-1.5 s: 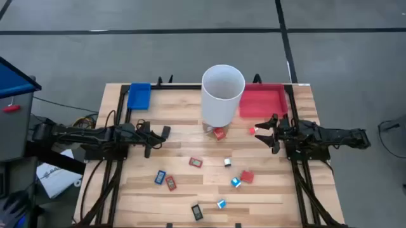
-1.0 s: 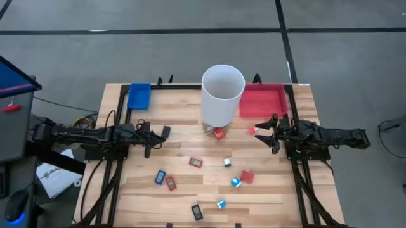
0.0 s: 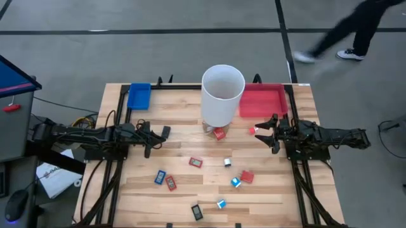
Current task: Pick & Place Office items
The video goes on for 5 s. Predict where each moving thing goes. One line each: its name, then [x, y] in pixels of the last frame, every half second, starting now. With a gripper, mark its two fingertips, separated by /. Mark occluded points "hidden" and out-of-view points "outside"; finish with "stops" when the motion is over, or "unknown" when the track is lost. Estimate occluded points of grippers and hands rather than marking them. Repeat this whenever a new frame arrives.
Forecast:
robot's left gripper: [165, 140]/[165, 140] [167, 136]/[167, 136] [166, 131]/[166, 131] [162, 116]/[162, 116] [160, 112]/[160, 112] [160, 112]/[160, 112] [158, 110]/[158, 110] [156, 108]/[156, 108] [152, 105]/[152, 105] [148, 90]/[146, 95] [153, 86]/[160, 94]
robot's right gripper: [254, 135]/[255, 126] [254, 135]/[255, 126] [254, 135]/[255, 126] [263, 124]/[261, 117] [295, 108]/[287, 101] [309, 104]/[298, 97] [316, 96]/[307, 88] [298, 92]/[294, 86] [291, 87]/[289, 83] [278, 107]/[278, 105] [276, 129]/[281, 121]

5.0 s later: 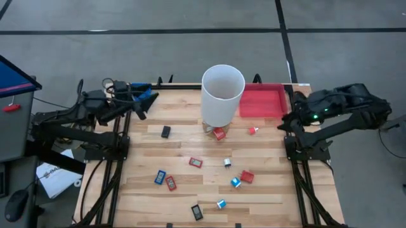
red charger block: [247, 177] [247, 177] [247, 177] [247, 177] hidden hidden hidden hidden hidden [252, 158] [261, 134]
robot's left gripper: [153, 86]/[160, 94] [156, 108]/[162, 117] [158, 120]/[162, 129] [159, 121]/[163, 133] [166, 121]/[169, 135] [166, 126]/[168, 142] [166, 127]/[167, 144] [166, 128]/[167, 145] [166, 128]/[168, 144] [166, 125]/[168, 142] [166, 124]/[168, 140]
robot's right gripper: [276, 129]/[281, 121] [268, 159]/[272, 147] [258, 188]/[264, 178] [245, 203]/[250, 189] [243, 185]/[248, 169] [245, 189]/[249, 172] [243, 185]/[249, 169] [245, 183]/[250, 170] [245, 183]/[248, 175] [244, 176]/[250, 171] [256, 134]/[265, 134]

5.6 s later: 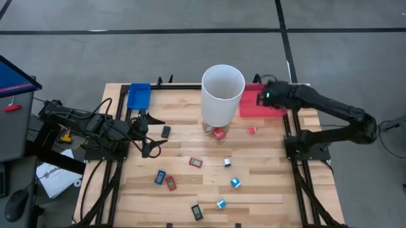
red charger block: [266, 99] [271, 92] [268, 97] [261, 98] [254, 93] [247, 94] stops
robot's left gripper: [166, 123]/[168, 140] [164, 115]/[170, 130] [164, 112]/[170, 126] stops
robot's right gripper: [266, 99]/[274, 101] [266, 92]/[274, 93] [263, 97]/[270, 98] [256, 99]/[263, 100] [249, 93]/[256, 94] [242, 93]/[250, 94] [243, 94]/[252, 94] [256, 89]/[265, 88] [267, 87]/[268, 87] [272, 89]/[272, 89] [268, 89]/[268, 89]

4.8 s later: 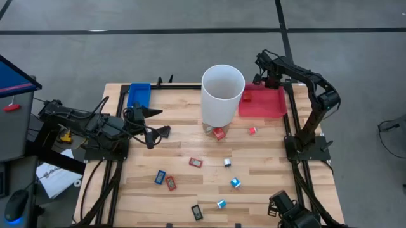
robot's left gripper: [163, 111]/[170, 126] [163, 112]/[170, 126] [165, 114]/[170, 129] [165, 115]/[170, 130] [159, 140]/[159, 155] [145, 159]/[140, 175] [146, 163]/[140, 179] [156, 156]/[156, 172] [157, 152]/[159, 167] [157, 148]/[160, 163] [156, 144]/[159, 158]
robot's right gripper: [272, 88]/[272, 88] [262, 92]/[262, 92] [269, 110]/[269, 110] [264, 145]/[264, 145] [239, 174]/[239, 174] [230, 175]/[230, 175] [234, 164]/[234, 164] [249, 152]/[249, 152] [230, 152]/[230, 152] [231, 141]/[232, 143] [226, 136]/[230, 139]

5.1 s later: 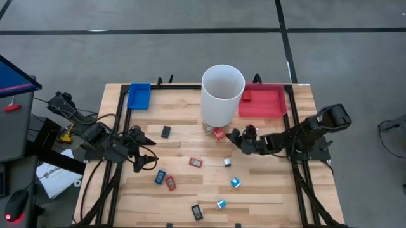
red charger block: [219, 133] [219, 133] [216, 135] [207, 143] [204, 147] [204, 147] [204, 147] hidden hidden hidden hidden
robot's right gripper: [226, 134]/[230, 138] [224, 133]/[229, 136] [218, 138]/[223, 141] [212, 143]/[217, 146] [201, 165]/[206, 162] [202, 152]/[207, 142] [201, 154]/[205, 144] [201, 154]/[205, 144] [203, 168]/[208, 158] [209, 181]/[213, 170] [207, 175]/[212, 164]

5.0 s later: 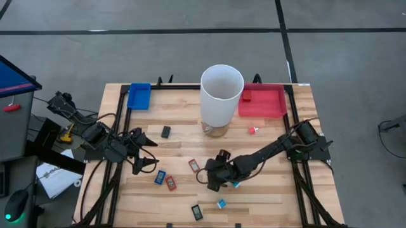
red charger block: hidden hidden hidden [222, 168] [242, 159] [261, 130] [275, 109] [275, 99] [266, 95] [258, 93] [251, 92]
robot's left gripper: [158, 146]/[159, 161] [158, 146]/[159, 161] [158, 146]/[159, 161] [158, 145]/[159, 160] [157, 144]/[159, 159] [158, 143]/[160, 157] [158, 141]/[161, 155] [160, 138]/[163, 152] [159, 139]/[163, 152] [159, 140]/[162, 154] [158, 141]/[161, 154]
robot's right gripper: [207, 175]/[212, 164] [209, 181]/[213, 170] [213, 181]/[217, 170] [211, 181]/[215, 174] [245, 159]/[254, 158] [266, 124]/[275, 124] [280, 110]/[288, 113] [270, 93]/[277, 95] [261, 94]/[268, 97] [253, 87]/[260, 89] [247, 89]/[255, 91]

